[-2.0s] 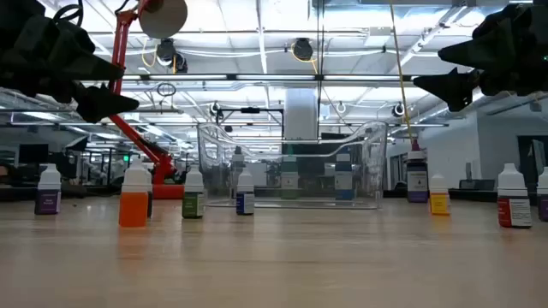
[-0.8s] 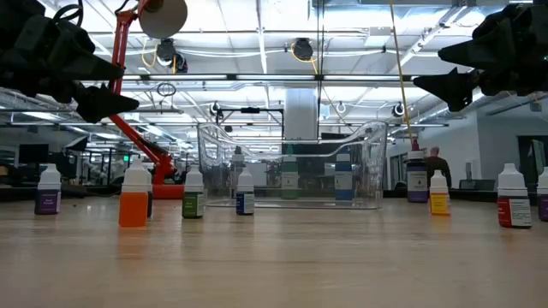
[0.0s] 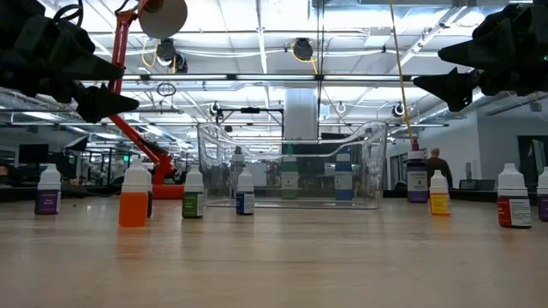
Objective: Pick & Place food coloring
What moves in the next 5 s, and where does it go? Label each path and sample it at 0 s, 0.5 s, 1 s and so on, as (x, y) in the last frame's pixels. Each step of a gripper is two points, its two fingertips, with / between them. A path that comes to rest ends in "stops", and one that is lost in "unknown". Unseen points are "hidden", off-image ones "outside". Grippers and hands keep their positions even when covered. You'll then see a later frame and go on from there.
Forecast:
robot's right gripper: (434, 74)/(415, 95) (434, 74)/(415, 95) (434, 74)/(415, 95) (431, 47)/(414, 84) (430, 49)/(414, 86) (427, 69)/(413, 101) (421, 44)/(409, 76) (468, 71)/(465, 105) (537, 143)/(538, 151) (526, 172)/(533, 175) (529, 178)/(538, 177)

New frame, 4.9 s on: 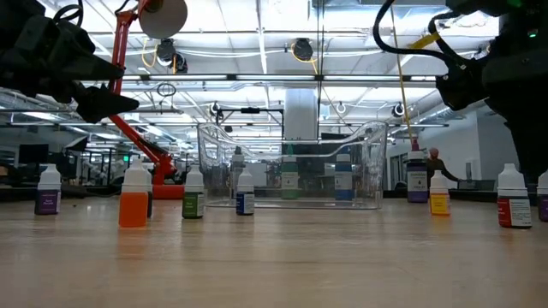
small purple food coloring bottle: (545, 196) (545, 196) (545, 196) (545, 196) (545, 196) (545, 196) (545, 196) (546, 196) (517, 168) (467, 122) (397, 63)
robot's right gripper: (532, 179)/(540, 178) (524, 197)/(537, 194) (543, 199)/outside (542, 198)/outside (539, 187)/(546, 190) (540, 187)/(546, 189) (541, 187)/(546, 189) (545, 188)/(546, 189) (545, 188)/(546, 188) (518, 164)/(518, 164) (389, 58)/(389, 60)

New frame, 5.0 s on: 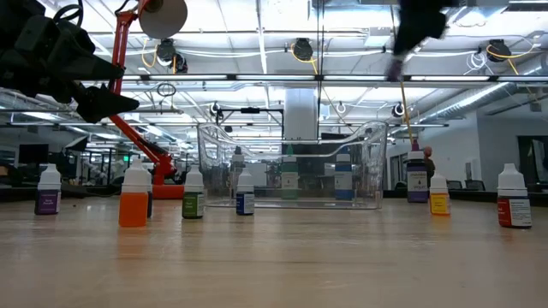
small purple food coloring bottle: (397, 63) (312, 38) (291, 124) (287, 147) (284, 169) (281, 187) stops
robot's right gripper: (389, 58)/(389, 60) (310, 32)/(311, 35) (294, 124)/(295, 124) (269, 161)/(270, 161) (286, 190)/(286, 190) (279, 185)/(281, 185) (290, 135)/(292, 138) (423, 85)/(424, 87) (446, 141)/(452, 148) (432, 149)/(435, 158) (432, 149)/(433, 149)

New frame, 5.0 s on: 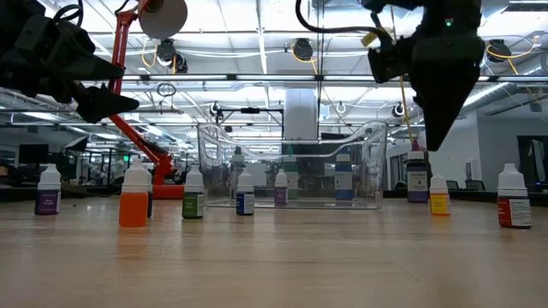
yellow food coloring bottle: (439, 194) (439, 194) (439, 194) (439, 194) (439, 194) (440, 194) (441, 194) (440, 175) (389, 86) (312, 48) (285, 116)
robot's right gripper: (432, 149)/(433, 149) (438, 171)/(438, 172) (433, 175)/(433, 176) (429, 185)/(430, 185) (430, 185)/(430, 185) (439, 196)/(439, 196) (434, 195)/(434, 195) (440, 193)/(439, 194) (387, 81)/(386, 84) (299, 26)/(299, 29) (296, 137)/(297, 137)

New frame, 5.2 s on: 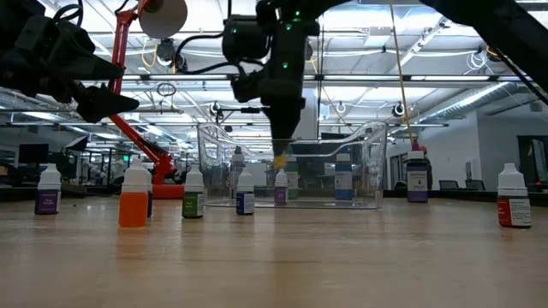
yellow food coloring bottle: (280, 152) (275, 171) (270, 187) stops
robot's right gripper: (284, 156)/(284, 156) (277, 183)/(278, 183) (272, 190)/(273, 190) (272, 189)/(273, 190) (269, 182)/(271, 184) (301, 106)/(304, 113) (476, 69)/(474, 76) outside outside/(459, 0) outside outside

